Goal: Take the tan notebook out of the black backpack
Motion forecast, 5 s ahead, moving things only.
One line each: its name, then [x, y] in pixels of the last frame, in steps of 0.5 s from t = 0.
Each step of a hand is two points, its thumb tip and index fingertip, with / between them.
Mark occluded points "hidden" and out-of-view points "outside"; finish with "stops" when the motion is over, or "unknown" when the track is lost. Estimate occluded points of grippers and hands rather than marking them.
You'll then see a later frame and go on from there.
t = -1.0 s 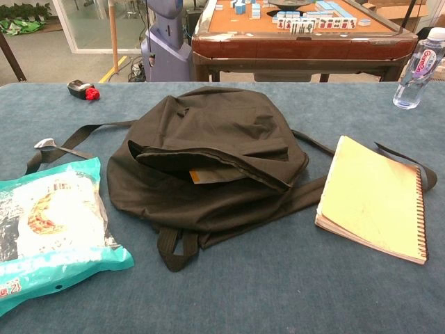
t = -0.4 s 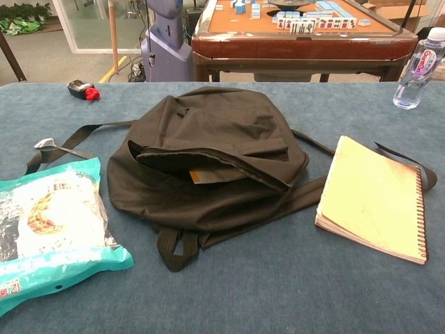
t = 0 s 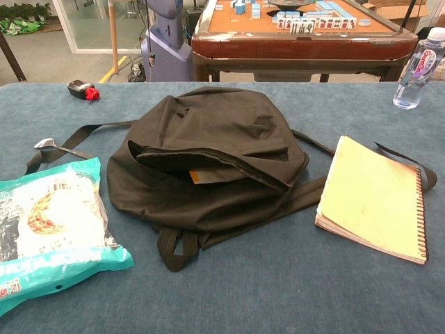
black backpack: [207, 166] [207, 166] [207, 166] [207, 166] [207, 165] [207, 157] [209, 153] [210, 154] [211, 155] [214, 156] [218, 154]
left robot hand: outside outside outside outside outside outside [148, 143]/[176, 108] [180, 173]/[213, 136] [182, 183]/[219, 141] [192, 185]/[229, 141] [200, 180]/[229, 140]
right robot hand: outside outside [339, 173]/[300, 125] [253, 184]/[229, 132] [226, 145]/[225, 107] [234, 101]/[243, 70] [242, 89]/[253, 59] [246, 93]/[258, 63] [252, 97]/[263, 67] [253, 100]/[264, 70] [255, 102]/[266, 73]

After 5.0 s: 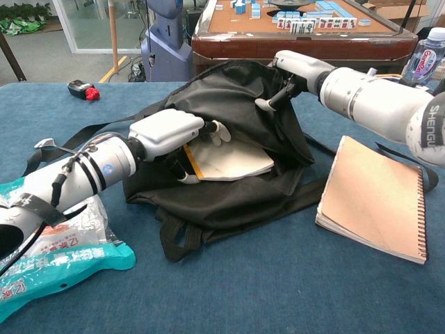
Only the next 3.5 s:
white notebook with yellow spine: [221, 149] [225, 145] [222, 138] [213, 117] [167, 59] [118, 23] [118, 40] [130, 109]
black backpack: [218, 154] [218, 154] [220, 152] [216, 153] [212, 157] [211, 165] stops
left robot hand: [200, 180]/[229, 140] [216, 162]/[232, 147] [217, 138]/[225, 132] [198, 100]/[208, 86] [129, 0]/[139, 0] outside [90, 0]/[104, 0] [127, 91]/[136, 74]
right robot hand: [255, 102]/[266, 73] [258, 98]/[269, 71] [264, 93]/[276, 66] [265, 100]/[277, 72] [259, 112]/[270, 84] [231, 154]/[210, 111] [255, 152]/[218, 87] [326, 112]/[295, 46]

